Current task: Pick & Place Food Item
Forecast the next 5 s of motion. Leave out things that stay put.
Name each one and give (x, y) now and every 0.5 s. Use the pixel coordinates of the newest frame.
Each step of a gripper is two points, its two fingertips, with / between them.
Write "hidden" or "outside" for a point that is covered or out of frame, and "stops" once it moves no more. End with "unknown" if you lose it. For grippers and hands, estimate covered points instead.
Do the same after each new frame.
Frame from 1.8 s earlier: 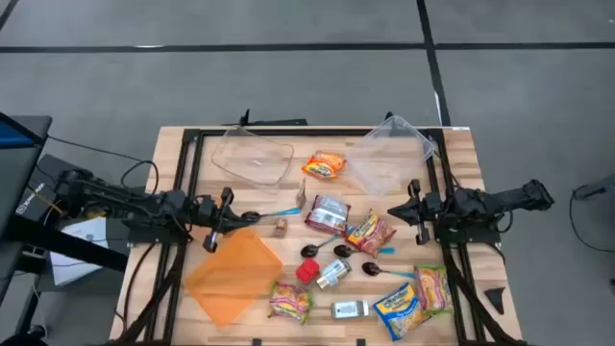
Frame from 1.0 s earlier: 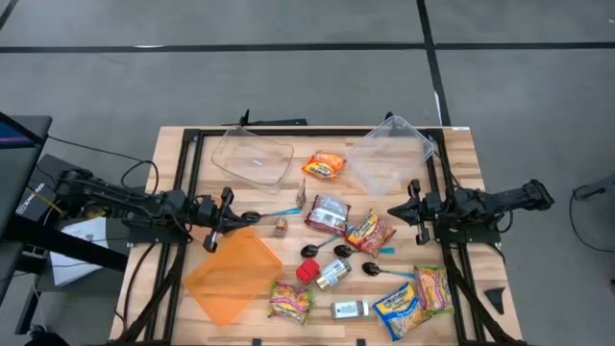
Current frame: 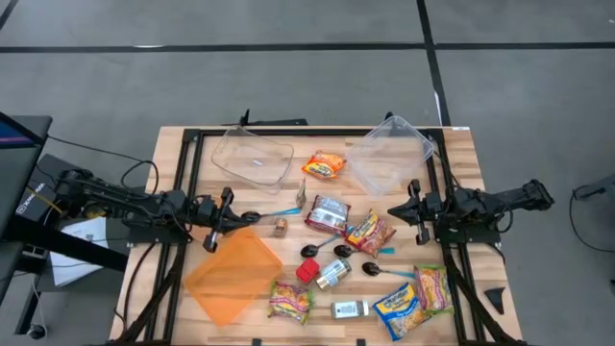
robot's left gripper: (250, 224)/(250, 224) (250, 224)/(250, 224) (249, 222)/(249, 222) (245, 216)/(245, 216) (237, 190)/(238, 195) (221, 171)/(228, 194) (221, 164)/(231, 188) (234, 170)/(243, 194) (229, 187)/(234, 213) (231, 198)/(233, 225) (233, 200)/(234, 226)
robot's right gripper: (387, 211)/(387, 211) (387, 211)/(387, 211) (387, 211)/(387, 211) (390, 207)/(390, 207) (395, 202)/(395, 202) (406, 213)/(400, 199) (397, 234)/(388, 216) (390, 260)/(393, 244) (410, 309)/(421, 296) (433, 322)/(447, 311) (427, 298)/(441, 287)

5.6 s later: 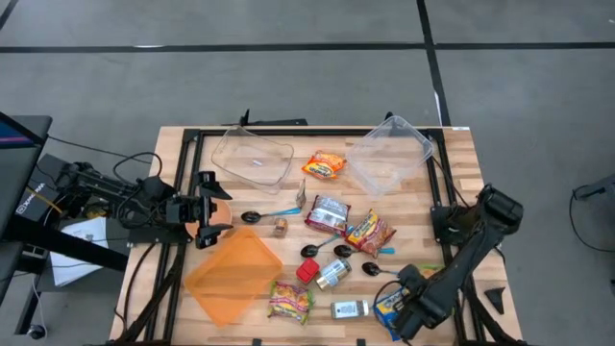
pink and green ramen packet: (433, 289) (433, 289) (433, 289) (431, 286) hidden hidden (332, 212) (330, 185) (328, 165) hidden (375, 133)
robot's right gripper: (419, 299)/(434, 288) (422, 299)/(435, 288) (425, 292)/(426, 291) (429, 287)/(430, 287) (404, 283)/(404, 283) (370, 258)/(370, 258) (343, 212)/(343, 212) (335, 172)/(335, 172) (340, 148)/(340, 148) (353, 130)/(353, 130) (386, 123)/(386, 123)

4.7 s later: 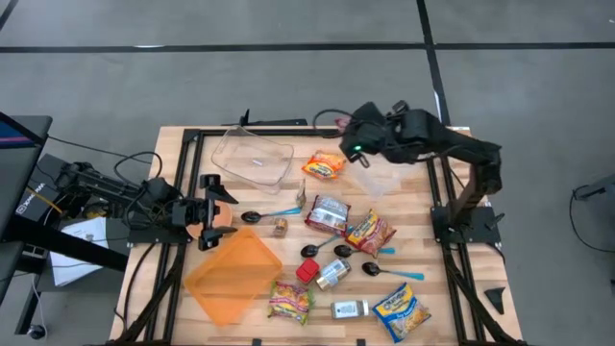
pink and green ramen packet: (354, 132) (385, 137) (403, 152) (401, 141) (395, 148) (393, 153) hidden hidden hidden hidden hidden
robot's right gripper: (365, 122)/(365, 122) (400, 131)/(400, 131) (413, 145)/(413, 145) (415, 135)/(415, 135) (409, 140)/(409, 140) (403, 144)/(403, 144) (400, 145)/(400, 145) (406, 146)/(406, 146) (406, 146)/(406, 146) (401, 147)/(409, 144) (392, 151)/(404, 147)

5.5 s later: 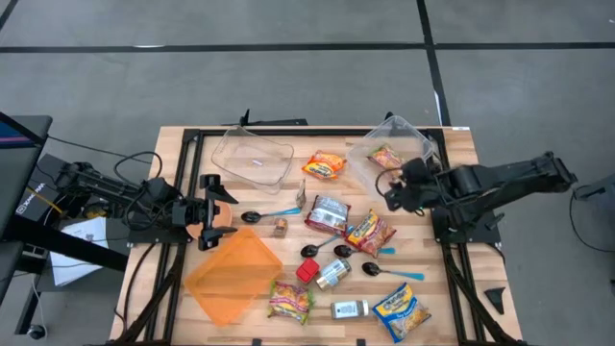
small brown snack pouch: (301, 194) (301, 194) (301, 194) (301, 194) (301, 194) (301, 194) (301, 194) (301, 194) (306, 194) (291, 212) (264, 241)
robot's left gripper: (239, 204)/(238, 230) (240, 205)/(239, 230) (244, 200)/(244, 226) (274, 188)/(278, 211) (296, 180)/(305, 199) (294, 177)/(305, 193) (298, 185)/(308, 201) (302, 186)/(310, 198) (305, 193)/(305, 193) (292, 204)/(292, 204) (252, 228)/(252, 228)
robot's right gripper: (389, 184)/(398, 179) (376, 238)/(382, 228) (370, 261)/(374, 250) (365, 249)/(370, 238) stops

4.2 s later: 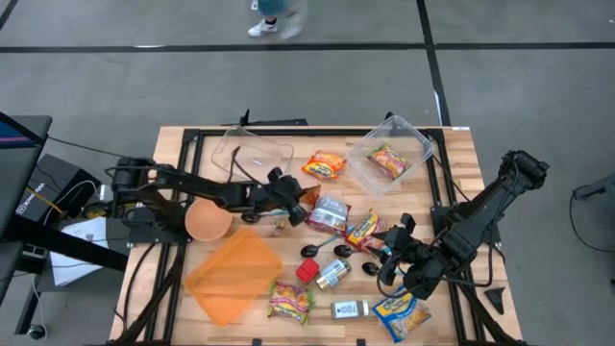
small brown snack pouch: (308, 195) (280, 224) (254, 252) (235, 275) (226, 291) (217, 307) stops
robot's left gripper: (306, 192)/(306, 192) (276, 218)/(276, 218) (242, 242)/(242, 242) (220, 280)/(220, 280) (207, 296)/(207, 296) (210, 309)/(210, 309) (214, 301)/(211, 308) (219, 281)/(215, 301) (234, 231)/(237, 253) (256, 225)/(259, 246) (282, 236)/(282, 256)

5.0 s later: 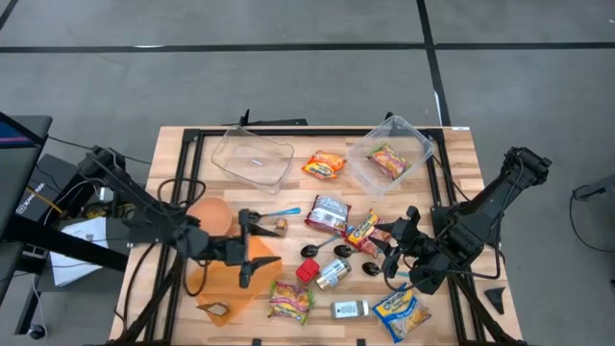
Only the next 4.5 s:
small red box: (307, 270) (307, 270) (307, 270) (307, 270) (309, 263) (313, 254) (315, 250) (315, 250) (315, 248) (316, 241)
robot's left gripper: (282, 236)/(282, 256) (308, 243)/(307, 270) (318, 247)/(316, 275) (315, 256)/(310, 284) (311, 250)/(303, 276) (307, 231)/(304, 257) (306, 236)/(306, 264) (313, 230)/(316, 256) (315, 233)/(317, 259) (317, 232)/(319, 245)

